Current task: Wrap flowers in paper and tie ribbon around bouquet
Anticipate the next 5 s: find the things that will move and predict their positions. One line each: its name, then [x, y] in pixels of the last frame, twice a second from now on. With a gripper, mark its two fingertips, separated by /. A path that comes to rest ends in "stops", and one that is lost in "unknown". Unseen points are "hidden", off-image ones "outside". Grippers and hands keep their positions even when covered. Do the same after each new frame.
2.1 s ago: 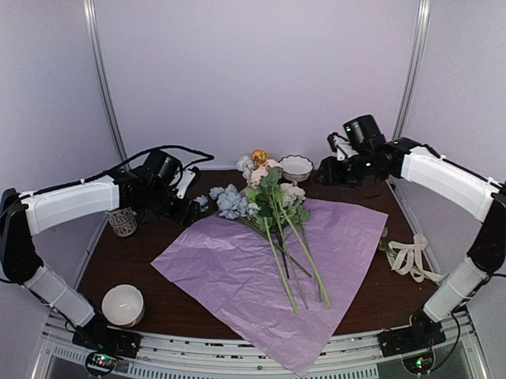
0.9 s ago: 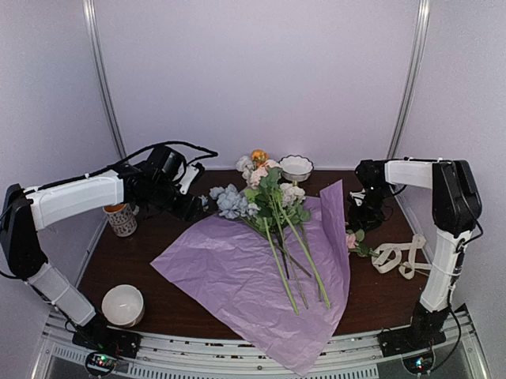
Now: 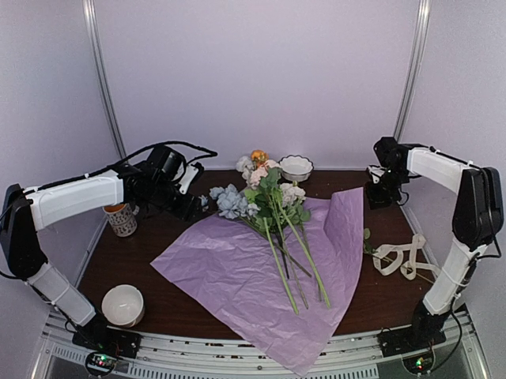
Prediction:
cream ribbon: [404, 258] [404, 258] [404, 261] [412, 248] [421, 235] [423, 226] [393, 244] [376, 259] [371, 268] stops
pink rose stem: [371, 249] [370, 249] [366, 247] [401, 190] [436, 132] [451, 89] [367, 129] [323, 150] [303, 154] [265, 154] [246, 156]
robot's left gripper: [184, 203]/[201, 212] [184, 203]/[201, 212] [184, 203]/[201, 212] [184, 203]/[201, 212] [189, 186]/[204, 197] [215, 182]/[226, 199] [317, 153]/[325, 177] [330, 180]/[331, 185] [309, 180]/[309, 181] [255, 160]/[256, 161] [249, 179]/[250, 179]
robot's right gripper: [370, 208]/[371, 208] [350, 235]/[365, 234] [354, 231]/[354, 231] [419, 125]/[419, 125] [426, 96]/[426, 96] [470, 75]/[470, 75] [361, 127]/[361, 127] [327, 134]/[327, 134] [347, 160]/[364, 159] [326, 239]/[343, 237] [322, 244]/[330, 243]

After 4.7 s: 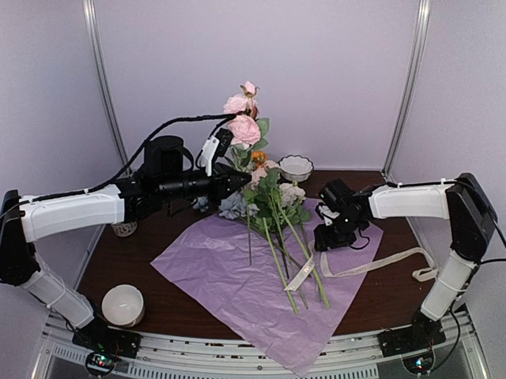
cream ribbon: [368, 268] [368, 268] [369, 268] [397, 241] [398, 250] [397, 246] stops
pink rose stem: [247, 154] [246, 158] [248, 180] [256, 199] [257, 206] [254, 210] [254, 213] [253, 217] stops
robot's left gripper: [249, 177]/[250, 177] [250, 180]/[251, 180] [252, 192]/[253, 192] [256, 206]/[256, 206] [257, 214]/[258, 214] [256, 217]/[256, 217] [254, 221]/[255, 221] [247, 223]/[257, 219] [230, 216]/[245, 218] [249, 248]/[257, 254] [259, 249]/[266, 256]
robot's right gripper: [317, 248]/[332, 245] [322, 244]/[329, 243] [328, 242]/[328, 242] [402, 192]/[410, 194] [348, 215]/[365, 214] [296, 257]/[309, 253] [297, 249]/[310, 244] [317, 249]/[328, 245] [318, 255]/[326, 253] [309, 261]/[314, 260] [300, 265]/[304, 264]

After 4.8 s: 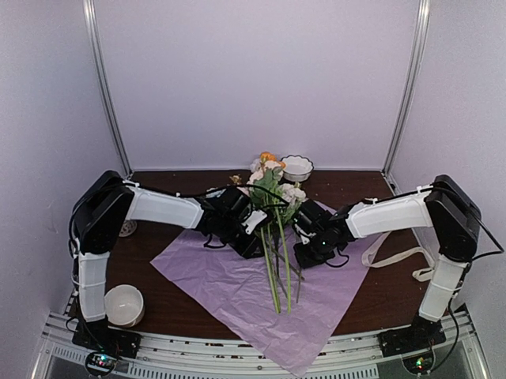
purple and pink wrapping paper: [274, 268] [274, 268] [274, 268] [274, 268] [274, 268] [274, 268] [274, 264] [275, 258] [273, 254] [271, 251] [269, 253]
robot's left gripper: [257, 249]/[264, 255] [249, 243]/[256, 253] [225, 234]/[233, 250] [224, 256]/[227, 281] [224, 302]/[213, 325] [230, 304]/[222, 317] [230, 303]/[230, 303] [229, 293]/[229, 293] [228, 292]/[228, 292] [233, 279]/[231, 301] [249, 283]/[245, 306]
robot's right gripper: [300, 264]/[304, 263] [309, 255]/[314, 254] [307, 308]/[323, 288] [302, 356]/[316, 327] [302, 339]/[304, 336] [300, 332]/[302, 330] [299, 319]/[304, 310] [325, 344]/[317, 305] [303, 346]/[299, 330] [287, 307]/[287, 307] [278, 295]/[278, 295]

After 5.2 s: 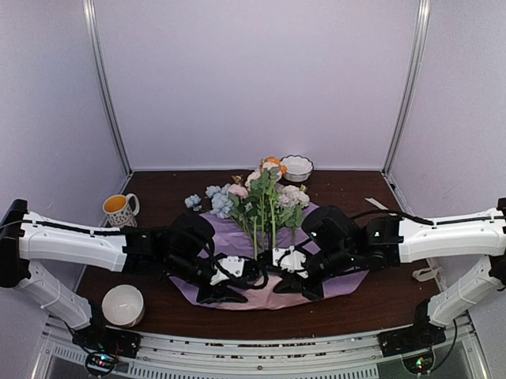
orange flower stem: [273, 221] [270, 216] [268, 213] [268, 212] stops
robot's left gripper: [248, 289]/[247, 301] [245, 274]/[245, 274] [240, 264]/[240, 264] [234, 264]/[234, 265] [239, 259]/[239, 259] [237, 255]/[239, 260] [215, 258]/[222, 271] [210, 281]/[212, 283] [207, 284]/[208, 284] [205, 284]/[205, 284] [201, 287]/[201, 287]
robot's right gripper: [275, 291]/[275, 291] [283, 271]/[287, 263] [295, 271]/[300, 270] [300, 270]/[307, 268] [284, 263]/[293, 259] [281, 265]/[281, 265] [289, 267]/[289, 267] [294, 264]/[294, 264] [294, 263]/[294, 263] [292, 262]/[292, 262] [302, 247]/[308, 245]

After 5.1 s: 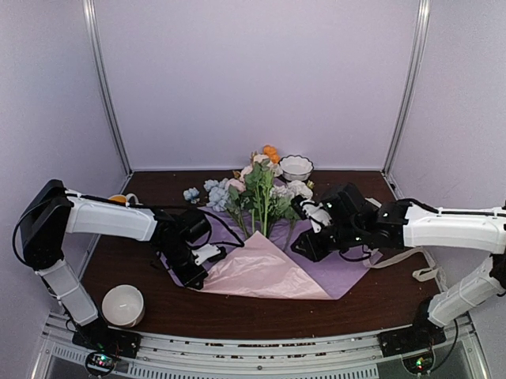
purple and pink wrapping paper: [267, 250] [267, 252] [267, 252] [267, 252] [267, 251] [266, 250] [266, 250] [269, 250] [275, 249] [281, 249] [289, 249]
robot's left gripper: [201, 287]/[201, 287] [201, 289]/[201, 289] [201, 291]/[201, 292] [202, 292]/[202, 292] [201, 292]/[202, 292] [186, 253]/[197, 257] [148, 239]/[162, 232] [154, 237]/[165, 231] [163, 224]/[163, 224] [205, 188]/[205, 188] [252, 182]/[252, 182]
robot's right gripper: [291, 250]/[296, 247] [279, 296]/[280, 295] [325, 301]/[326, 301] [256, 259]/[256, 259] [248, 277]/[248, 277] [248, 278]/[248, 278] [247, 279]/[247, 279] [245, 279]/[245, 279] [245, 278]/[245, 278] [244, 277]/[244, 277] [245, 271]/[245, 271]

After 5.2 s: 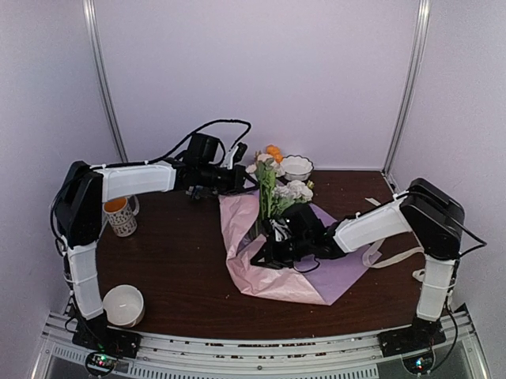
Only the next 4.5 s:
robot's left gripper: [259, 187]/[259, 187] [272, 199]/[272, 199] [271, 202]/[271, 202] [268, 196]/[268, 196] [270, 192]/[270, 192] [278, 208]/[278, 208] stops
robot's right gripper: [251, 263]/[252, 263] [272, 241]/[275, 242] [288, 255]/[305, 256] [284, 254]/[284, 254] [278, 243]/[278, 243] [279, 244]/[283, 245] [284, 215]/[294, 218] [273, 224]/[285, 227] [270, 224]/[277, 227] [276, 229]/[276, 229]

